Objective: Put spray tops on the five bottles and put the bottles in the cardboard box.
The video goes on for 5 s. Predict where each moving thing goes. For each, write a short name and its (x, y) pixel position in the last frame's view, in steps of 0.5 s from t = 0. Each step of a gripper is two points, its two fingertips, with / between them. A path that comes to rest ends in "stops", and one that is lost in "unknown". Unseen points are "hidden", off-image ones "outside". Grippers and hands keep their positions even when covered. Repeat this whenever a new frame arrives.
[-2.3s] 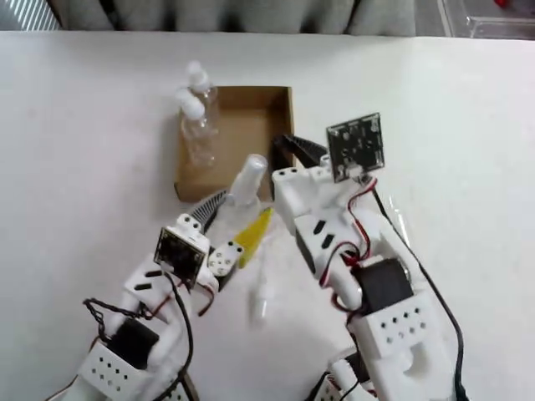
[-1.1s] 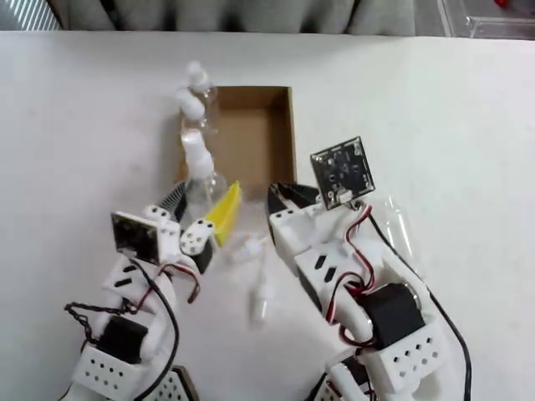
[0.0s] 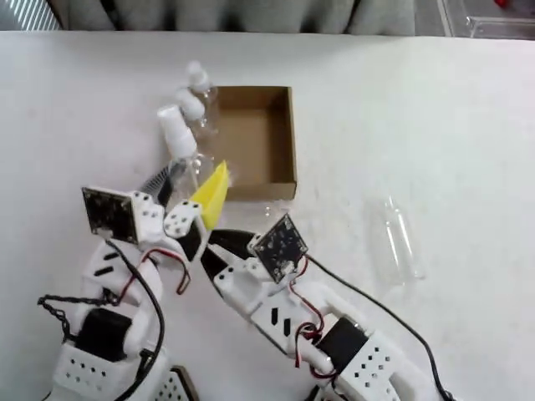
clear bottle with spray top: (187, 162) (181, 170) (182, 171) (182, 169) (175, 152) (168, 136) (169, 133) (173, 133) (174, 132) (175, 131) (182, 136)
left gripper: (171, 163)/(225, 161) (164, 172)/(219, 168) (165, 173)/(221, 170) (165, 170)/(220, 166) (161, 150)/(209, 145) (157, 129)/(198, 125) (159, 126)/(199, 122) (163, 128)/(203, 123) (165, 127)/(205, 122) (168, 124)/(206, 119) (174, 134)/(210, 131)
right gripper: (199, 240)/(206, 232) (198, 242)/(205, 234) (203, 239)/(209, 230) (209, 233)/(215, 225) (216, 226)/(222, 220) (223, 218)/(229, 214) stops

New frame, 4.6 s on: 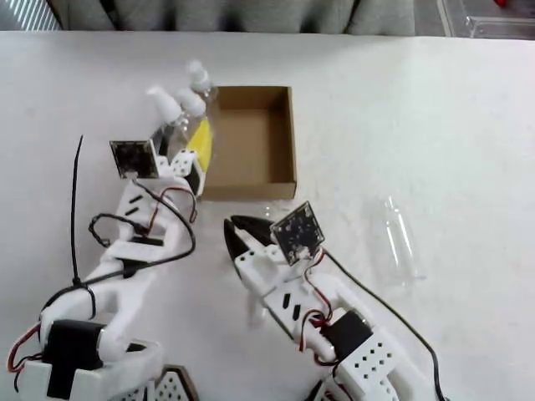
clear bottle with spray top: (176, 130) (184, 137) (187, 140) (190, 145) (192, 150) (193, 156) stops
left gripper: (168, 124)/(206, 119) (176, 136)/(211, 134) (177, 140)/(217, 138) (177, 141)/(227, 145) (177, 142)/(237, 151) (176, 145)/(235, 157) (170, 168)/(229, 186) (152, 206)/(195, 220) (132, 247)/(154, 254) (129, 260)/(145, 264) (129, 263)/(145, 267)
right gripper: (226, 220)/(232, 216) (226, 220)/(232, 216) (227, 221)/(232, 217) (227, 221)/(232, 217) (227, 221)/(232, 217) (227, 220)/(233, 217) (228, 220)/(234, 216) (237, 223)/(243, 220) (247, 228)/(254, 225) (231, 226)/(238, 222) (215, 223)/(222, 219)

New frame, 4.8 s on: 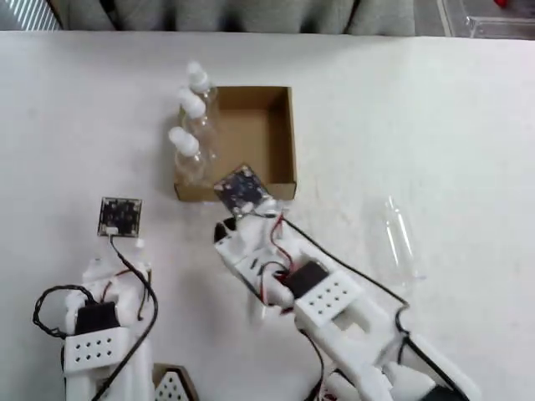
clear bottle with spray top: (191, 156) (192, 154) (193, 152) (193, 152) (193, 152) (194, 151) (198, 150) stops
clear uncapped bottle: (249, 216) (256, 212) (262, 208) (266, 208) (270, 207) (280, 203) (297, 193) (314, 184) (323, 181) stops
right gripper: (218, 224)/(225, 220) (211, 222)/(218, 218) (205, 221)/(211, 216) (204, 219)/(211, 214) (204, 217)/(211, 213) (216, 213)/(223, 209) (248, 205)/(255, 203) (300, 198)/(308, 198) (348, 211)/(357, 210) (311, 249)/(317, 244) (257, 272)/(260, 264)

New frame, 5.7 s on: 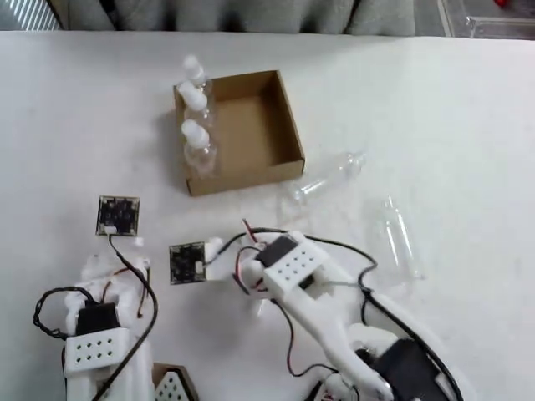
white spray top with tube: hidden (262, 243) hidden hidden hidden (262, 228) stops
white spray top with tube: (264, 290) (264, 290) (263, 295) (262, 300) stops
left gripper: (128, 261)/(145, 266) (128, 261)/(145, 266) (128, 261)/(145, 266) (128, 261)/(145, 266) (128, 261)/(145, 266) (128, 261)/(145, 266) (162, 257)/(177, 263) (209, 237)/(224, 242) (237, 226)/(259, 230) (244, 221)/(293, 224) (247, 214)/(281, 214)
right gripper: (245, 272)/(247, 263) (247, 244)/(250, 235) (271, 210)/(279, 205) (280, 201)/(289, 198) (274, 210)/(283, 207) (307, 199)/(319, 197) (339, 186)/(357, 187) (342, 183)/(364, 186) (345, 181)/(368, 185) (349, 176)/(371, 181) (346, 176)/(369, 181)

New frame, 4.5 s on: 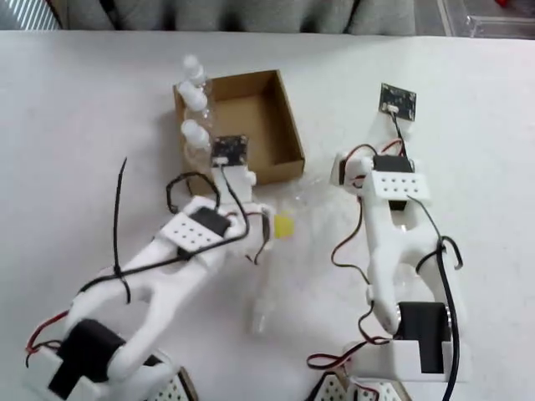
clear uncapped bottle: (323, 181) (323, 181) (323, 181) (323, 181) (323, 181) (324, 180) (324, 179) (323, 184) (324, 184) (324, 184) (332, 187)
white spray top with tube: (262, 228) (261, 228) (259, 229) (253, 232) (249, 235) (249, 235) (249, 235) (251, 235) (244, 228) (232, 214) (228, 210)
white spray top with tube: (262, 302) (262, 303) (263, 304) (263, 311) (264, 316) (265, 317) (265, 318) (265, 325) (262, 328) stops
left gripper: (244, 221)/(293, 224) (247, 214)/(281, 214) (249, 209)/(272, 206) (248, 211)/(267, 211) (247, 213)/(263, 215) (247, 214)/(263, 216) (247, 215)/(262, 216) (248, 217)/(266, 219) (241, 218)/(259, 221) (228, 195)/(247, 197) (224, 190)/(245, 191)
right gripper: (349, 176)/(371, 181) (346, 176)/(369, 181) (346, 175)/(368, 180) (352, 170)/(375, 177) (355, 166)/(378, 176) (342, 162)/(369, 176) (330, 159)/(359, 176) (328, 162)/(357, 180) stops

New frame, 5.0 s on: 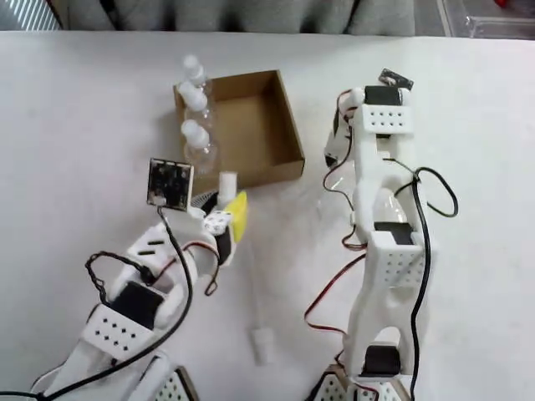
clear uncapped bottle: (332, 187) (326, 188) (311, 202) (295, 223) (273, 244) (250, 247) (237, 248) (228, 255) stops
white spray top with tube: (228, 210) (217, 219) (202, 218) (184, 217) (158, 207) (135, 184) (120, 159) (101, 151) (111, 157) (115, 163) (113, 168)
left gripper: (224, 190)/(245, 191) (214, 199)/(233, 201) (198, 199)/(218, 200) (179, 198)/(198, 197) (154, 192)/(173, 189) (127, 174)/(144, 167) (102, 150)/(116, 133) (76, 144)/(85, 122) (87, 149)/(96, 127) (93, 157)/(103, 135) (91, 162)/(103, 140)
right gripper: (329, 165)/(357, 182) (328, 171)/(350, 183) (313, 178)/(336, 187) (290, 198)/(314, 200) (252, 229)/(275, 220) (219, 241)/(242, 224) (202, 248)/(228, 227) (192, 261)/(218, 235) (190, 267)/(216, 238) (192, 269)/(217, 234) (193, 274)/(218, 231)

